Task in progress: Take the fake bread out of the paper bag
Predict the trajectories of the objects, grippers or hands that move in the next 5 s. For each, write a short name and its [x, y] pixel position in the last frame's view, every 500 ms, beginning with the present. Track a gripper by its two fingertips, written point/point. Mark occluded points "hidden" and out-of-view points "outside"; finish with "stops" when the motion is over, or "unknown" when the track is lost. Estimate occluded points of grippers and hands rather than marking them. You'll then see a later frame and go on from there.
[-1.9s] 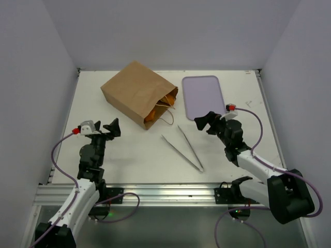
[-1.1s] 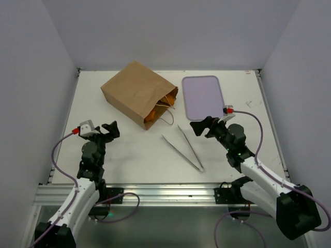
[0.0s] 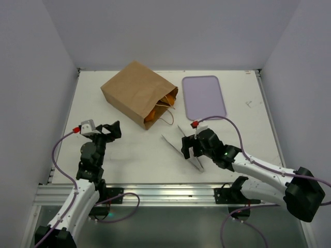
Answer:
metal tongs: [186, 150] [186, 150] [185, 149] [183, 147] [176, 142] stops
robot's right gripper: [182, 150]/[197, 144] [180, 154]/[196, 147] [179, 155]/[195, 147] [180, 150]/[191, 145] [172, 144]/[183, 139] [168, 144]/[183, 139] [172, 144]/[189, 139] [172, 153]/[188, 145] [172, 147]/[189, 140] [172, 159]/[188, 150] [173, 163]/[189, 155]

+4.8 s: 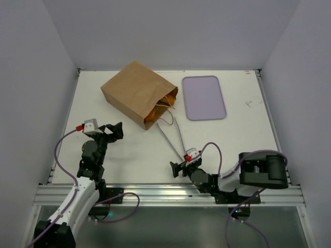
metal tongs: [175, 141] [175, 141] [175, 141] [175, 141] [175, 141] [175, 141] [175, 141] [176, 141] [177, 142] [182, 144] [185, 145]
robot's right gripper: [170, 162]/[186, 153] [171, 161]/[187, 154] [171, 155]/[187, 149] [167, 154]/[182, 147] [167, 152]/[182, 146] [166, 152]/[181, 146] [166, 147]/[181, 142] [167, 146]/[181, 142] [172, 145]/[181, 143] [178, 149]/[186, 146] [183, 148]/[188, 146]

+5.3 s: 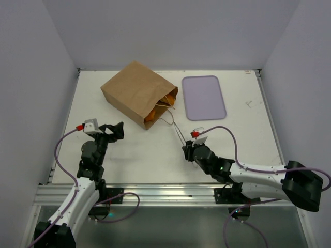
metal tongs: [185, 145] [183, 141] [186, 135] [191, 130] [193, 129] [194, 128] [196, 128] [196, 129] [193, 127] [189, 126] [186, 124]
robot's left gripper: [106, 124]/[122, 122] [106, 124]/[122, 122] [106, 124]/[122, 122] [118, 116]/[135, 119] [138, 105]/[156, 112] [148, 102]/[163, 112] [152, 102]/[164, 113] [157, 104]/[157, 104] [151, 101]/[151, 101] [146, 104]/[146, 104] [147, 104]/[147, 104]
robot's right gripper: [183, 147]/[187, 145] [182, 144]/[185, 143] [184, 138]/[187, 137] [189, 133]/[192, 133] [192, 133]/[194, 133] [192, 131]/[195, 131] [194, 130]/[197, 130] [195, 131]/[197, 131] [192, 130]/[195, 130] [187, 128]/[190, 127] [185, 129]/[192, 128]

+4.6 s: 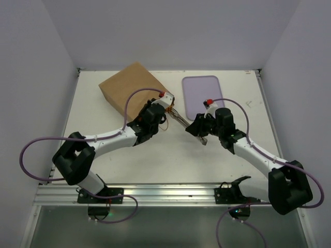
metal tongs: [187, 126] [185, 122] [183, 119] [181, 116] [177, 112] [173, 107] [170, 105] [171, 106] [176, 110] [187, 126] [198, 138]
slender fake baguette: [155, 92] [155, 92] [155, 92] [155, 92] [155, 92] [155, 92] [155, 93] [157, 94] [161, 98] [170, 110] [180, 118]
robot's right gripper: [186, 129]/[190, 128] [184, 128]/[191, 127] [181, 123]/[189, 121] [180, 121]/[188, 119] [177, 119]/[185, 118] [172, 111]/[181, 109] [170, 112]/[179, 110] [172, 111]/[177, 110] [176, 113]/[182, 111] [187, 127]/[193, 125] [197, 141]/[203, 139]

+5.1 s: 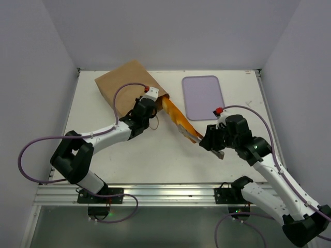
metal tongs: [201, 142] [202, 132] [203, 122] [202, 111] [201, 112] [199, 113] [196, 115] [191, 119] [186, 124] [176, 129] [164, 127]
slender fake baguette: [183, 119] [187, 109] [192, 99] [192, 88] [192, 89] [191, 92] stops
robot's right gripper: [200, 143]/[207, 142] [207, 142]/[214, 141] [203, 124]/[211, 124] [200, 113]/[207, 113] [197, 115]/[204, 115] [195, 115]/[204, 116] [195, 115]/[205, 115] [188, 117]/[198, 116] [182, 127]/[192, 125] [172, 133]/[182, 131] [160, 133]/[169, 132]

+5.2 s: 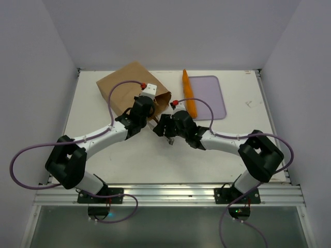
metal tongs: [158, 125] [156, 118] [154, 118] [152, 118] [153, 118] [158, 121] [169, 126] [182, 137] [195, 139] [206, 128] [213, 118]
wide fake bread loaf: hidden hidden hidden hidden hidden [140, 109] [150, 113] [161, 123] [174, 124] [189, 112] [199, 104]
robot's right gripper: [154, 129]/[163, 129] [153, 121]/[161, 121] [151, 121]/[159, 123] [150, 121]/[156, 123] [151, 122]/[155, 124] [158, 124]/[161, 125] [169, 126]/[172, 127] [181, 139]/[185, 139] [195, 145]/[200, 144] [203, 131]/[209, 130] [210, 113]/[216, 114]

